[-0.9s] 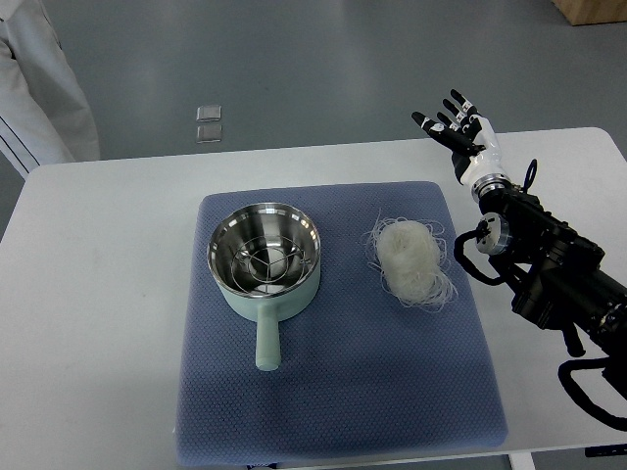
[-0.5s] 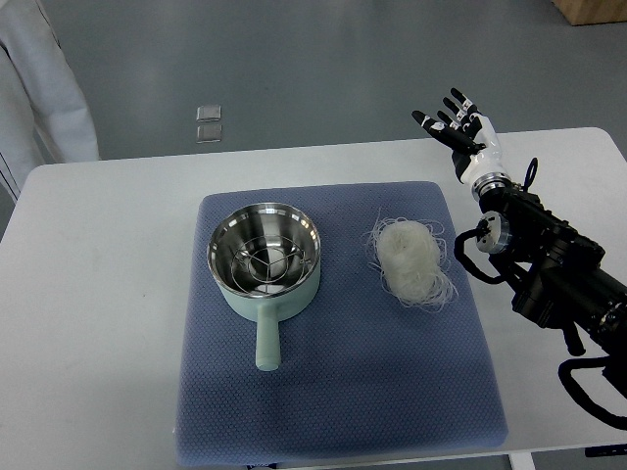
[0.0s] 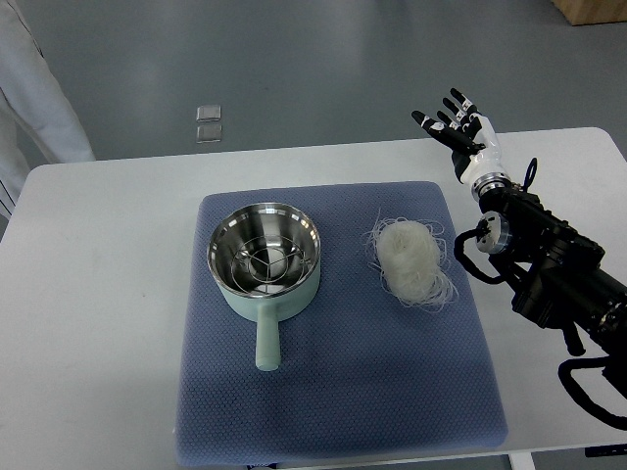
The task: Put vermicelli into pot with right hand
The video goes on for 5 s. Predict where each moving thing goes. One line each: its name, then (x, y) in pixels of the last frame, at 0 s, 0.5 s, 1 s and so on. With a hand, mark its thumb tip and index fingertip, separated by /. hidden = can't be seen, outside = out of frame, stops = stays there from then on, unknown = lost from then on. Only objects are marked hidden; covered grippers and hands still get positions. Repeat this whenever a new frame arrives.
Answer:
white vermicelli bundle: (410, 261) (410, 261) (410, 261) (410, 261) (410, 261) (410, 261) (410, 261) (410, 261) (411, 262) (406, 265) (391, 233)
five-fingered robot hand: (414, 114)/(453, 90) (414, 113)/(454, 89) (423, 113)/(460, 81) (424, 144)/(435, 83) (436, 207)/(392, 144) (434, 244)/(380, 192) (432, 280)/(368, 239) (431, 289)/(369, 247) (424, 281)/(377, 252) (407, 266)/(378, 248) (395, 225)/(367, 205)

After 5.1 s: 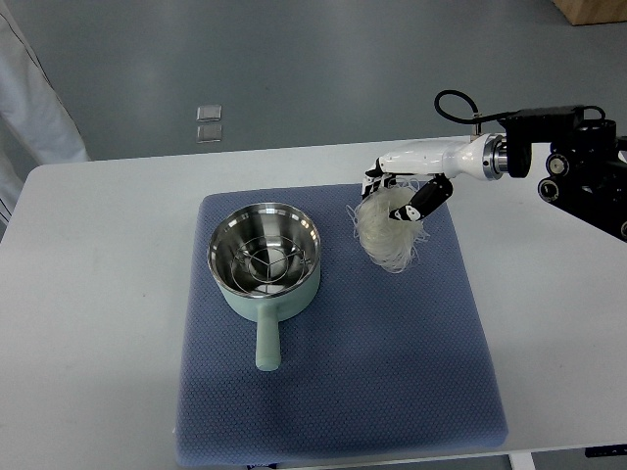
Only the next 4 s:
white vermicelli bundle: (388, 225) (340, 196) (264, 220) (264, 241) (266, 255) stops
five-fingered robot hand: (392, 215)/(364, 195) (345, 183)/(314, 163) (269, 203)/(235, 185) (267, 225)/(236, 208) (274, 235)/(220, 193) (269, 199)/(217, 133) (326, 94)/(331, 16) (429, 77)/(469, 48) (406, 116)/(439, 96)

